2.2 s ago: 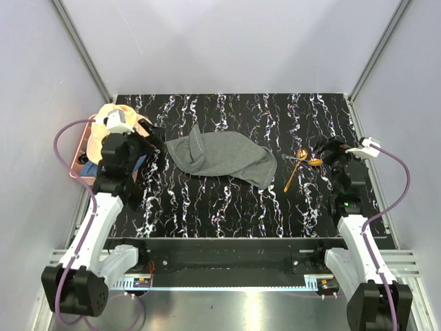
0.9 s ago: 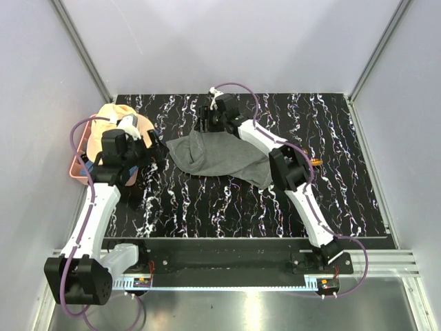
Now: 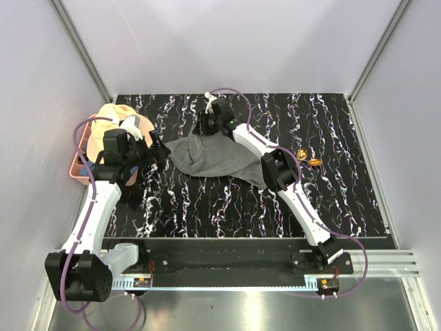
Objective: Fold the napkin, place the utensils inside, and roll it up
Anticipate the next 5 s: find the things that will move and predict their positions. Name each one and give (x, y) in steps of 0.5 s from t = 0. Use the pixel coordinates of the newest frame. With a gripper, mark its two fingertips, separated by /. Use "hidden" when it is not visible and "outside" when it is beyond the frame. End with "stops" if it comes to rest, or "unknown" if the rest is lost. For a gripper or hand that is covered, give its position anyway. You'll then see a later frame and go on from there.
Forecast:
grey cloth napkin: (222, 156) (228, 160) (236, 162) (237, 162) (236, 162) (236, 162) (232, 153) (232, 144) (234, 136) (233, 130) (230, 125)
robot's left gripper: (149, 155)/(169, 151) (151, 157)/(171, 151) (177, 166)/(195, 160) (171, 182)/(185, 174) (173, 169)/(179, 161) (178, 163)/(178, 163) (172, 137)/(172, 137) (150, 103)/(150, 103) (162, 84)/(162, 84) (161, 82)/(161, 82) (134, 82)/(134, 82)
robot's right gripper: (193, 133)/(197, 133) (201, 139)/(201, 139) (261, 140)/(261, 140) (264, 157)/(264, 157) (264, 159)/(264, 159) (263, 158)/(263, 158) (267, 126)/(267, 126) (302, 85)/(302, 85) (305, 71)/(305, 71) (303, 69)/(303, 69) (318, 76)/(318, 76)

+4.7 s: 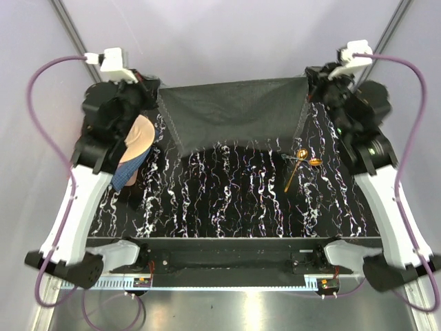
grey cloth napkin: (233, 114) (229, 130) (226, 145) (226, 151) (229, 148) stops
robot's left gripper: (156, 79)/(156, 79) (134, 85)/(134, 85) (161, 79)/(161, 79) (159, 103)/(178, 98) (195, 122)/(214, 121) (179, 140)/(200, 139) (173, 148)/(194, 149) stops
robot's right gripper: (310, 67)/(310, 67) (315, 78)/(315, 78) (274, 74)/(274, 74) (258, 96)/(274, 95) (267, 125)/(285, 127) (279, 166)/(299, 173) (286, 179)/(295, 183) (292, 184)/(299, 187) (291, 183)/(296, 186) (290, 183)/(296, 186) (292, 186)/(292, 186)

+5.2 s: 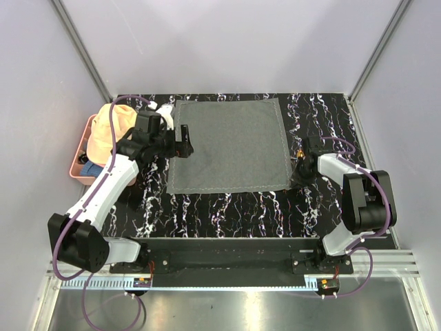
grey cloth napkin: (230, 147) (231, 147) (236, 152) (237, 153) (238, 156) (236, 156) (229, 158) (219, 154) (215, 150) stops
robot's left gripper: (170, 149)/(192, 150) (169, 150)/(191, 151) (180, 168)/(201, 165) (183, 194)/(201, 188) (180, 203)/(198, 196) (187, 189)/(205, 183) (183, 197)/(201, 191) (173, 161)/(194, 157) (149, 143)/(173, 140) (146, 149)/(169, 145) (146, 150)/(169, 146)
robot's right gripper: (292, 186)/(292, 186) (296, 180)/(296, 180) (299, 188)/(299, 188) (300, 190)/(300, 190) (301, 190)/(301, 190) (299, 183)/(299, 183) (276, 159)/(276, 159) (247, 144)/(247, 144) (207, 124)/(207, 124) (191, 119)/(191, 119) (188, 115)/(188, 115)

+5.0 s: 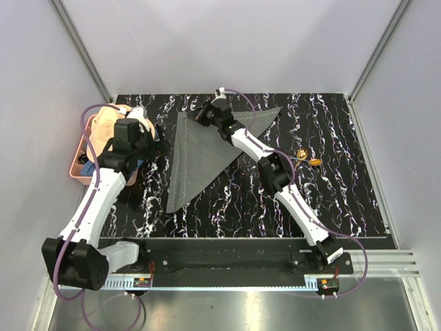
robot's left gripper: (146, 149)/(169, 146) (147, 151)/(169, 147) (151, 153)/(173, 149) (160, 176)/(179, 169) (169, 184)/(182, 179) (170, 192)/(180, 188) (178, 188)/(178, 188) (174, 189)/(174, 189) (173, 189)/(173, 189) (170, 193)/(178, 188) (164, 195)/(179, 188)
robot's right gripper: (188, 115)/(188, 115) (189, 109)/(189, 109) (189, 115)/(189, 115) (183, 117)/(190, 122) (199, 96)/(207, 99) (234, 129)/(244, 132) (250, 131)/(262, 136) (265, 134)/(276, 141) (269, 122)/(276, 127) (273, 119)/(276, 122) (275, 119)/(275, 119)

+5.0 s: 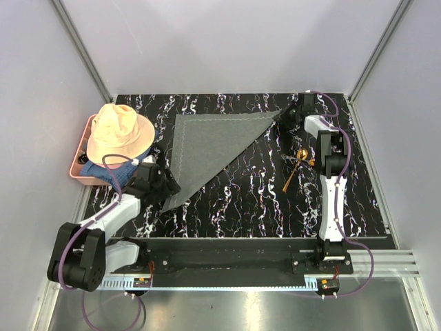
grey cloth napkin: (212, 148) (217, 148) (223, 152) (228, 157) stops
robot's left gripper: (164, 196)/(179, 188) (180, 194)/(181, 194) (205, 204)/(205, 204) (215, 207)/(232, 201) (180, 138)/(190, 135) (180, 137)/(186, 135) (185, 138)/(190, 136) (186, 136)/(190, 135) (188, 135)/(188, 135) (187, 133)/(187, 133) (182, 131)/(182, 131)
robot's right gripper: (275, 119)/(275, 119) (278, 116)/(278, 116) (282, 112)/(285, 115) (284, 117)/(290, 123) (289, 124)/(297, 130) (292, 128)/(301, 134) (291, 134)/(300, 140) (291, 134)/(300, 140) (290, 135)/(299, 141) (290, 139)/(299, 145) (289, 140)/(299, 146)

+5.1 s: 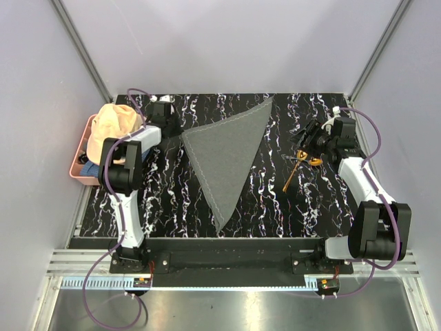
gold spoon: (296, 168) (296, 168) (296, 168) (296, 168) (298, 166) (301, 161) (304, 157) stops
gold fork with silver handle: (303, 160) (303, 160) (303, 160) (303, 160) (305, 157) (308, 152) (310, 148) (310, 148) (309, 150) (307, 154) (289, 150)
robot's left gripper: (180, 131)/(180, 131) (179, 129)/(179, 129) (170, 131)/(188, 125) (159, 117)/(181, 113) (162, 137)/(183, 134) (161, 136)/(183, 133) (162, 135)/(183, 132) (164, 135)/(185, 132) stops
robot's right gripper: (289, 140)/(298, 146) (289, 140)/(298, 146) (295, 151)/(306, 158) (297, 164)/(306, 170) (298, 157)/(308, 165) (312, 149)/(321, 157) (310, 146)/(317, 153) (310, 148)/(314, 153) (311, 149)/(311, 149) (312, 151)/(312, 151) (278, 146)/(278, 146)

